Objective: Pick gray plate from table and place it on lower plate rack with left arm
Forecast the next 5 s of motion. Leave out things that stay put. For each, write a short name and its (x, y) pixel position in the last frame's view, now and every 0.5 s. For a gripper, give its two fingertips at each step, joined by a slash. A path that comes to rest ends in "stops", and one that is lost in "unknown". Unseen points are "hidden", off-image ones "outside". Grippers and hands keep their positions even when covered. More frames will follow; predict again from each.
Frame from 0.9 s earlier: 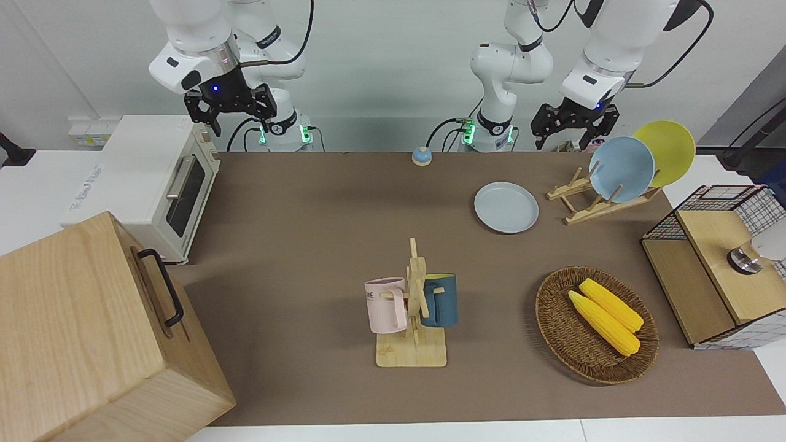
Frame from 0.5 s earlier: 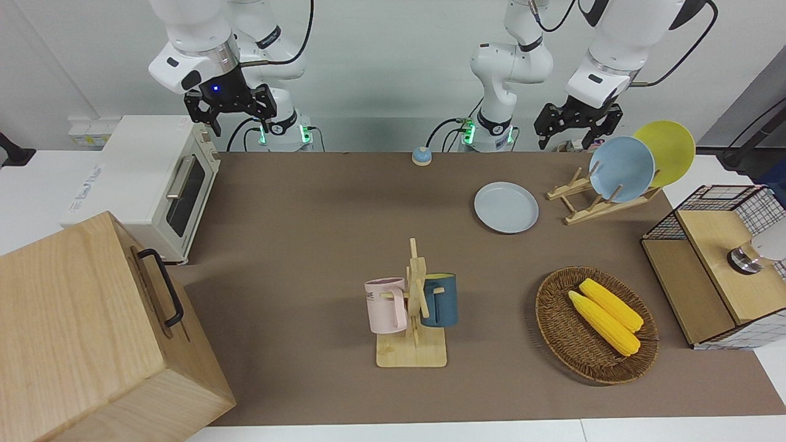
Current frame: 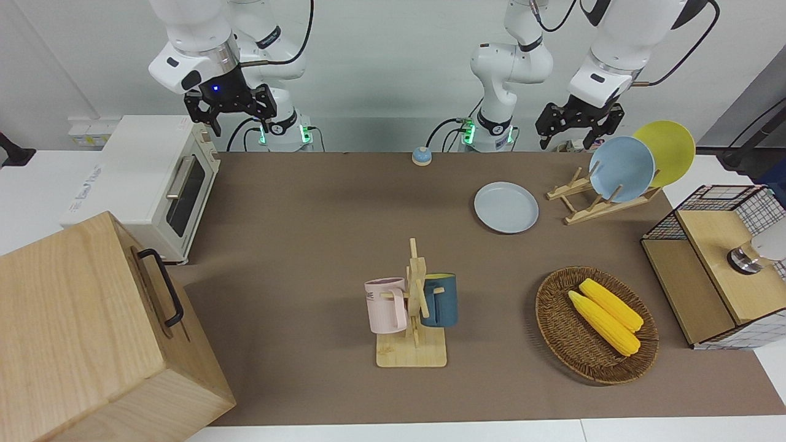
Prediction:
gray plate: (506, 206) (506, 206) (506, 206) (506, 206) (506, 206) (506, 206) (507, 210) (514, 211) (547, 196) (585, 177) (592, 176)
robot's left gripper: (544, 146)/(584, 146) (541, 150)/(580, 150) (534, 179)/(570, 178) (536, 193)/(569, 190) (527, 199)/(557, 196) (521, 206)/(550, 203) (532, 209)/(536, 209) (549, 197)/(552, 197) (587, 168)/(590, 167) (618, 147)/(621, 145) (614, 148)/(617, 145)

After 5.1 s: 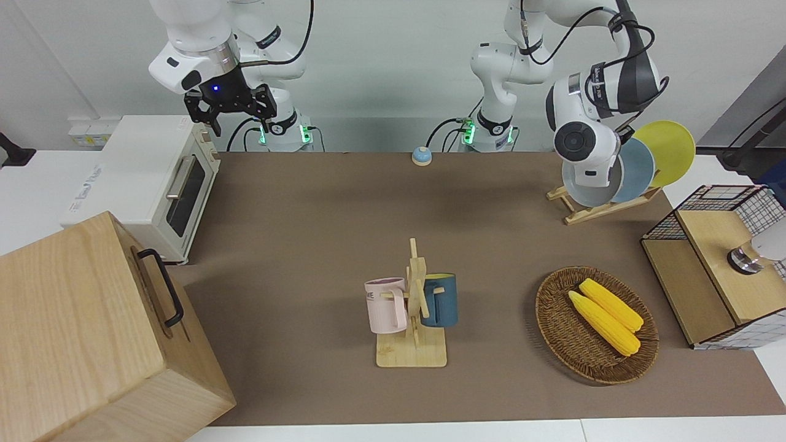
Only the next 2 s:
robot's left gripper: (614, 149)/(616, 146) (608, 157)/(612, 153) (580, 178)/(606, 156) (536, 182)/(570, 164) (522, 157)/(562, 152)

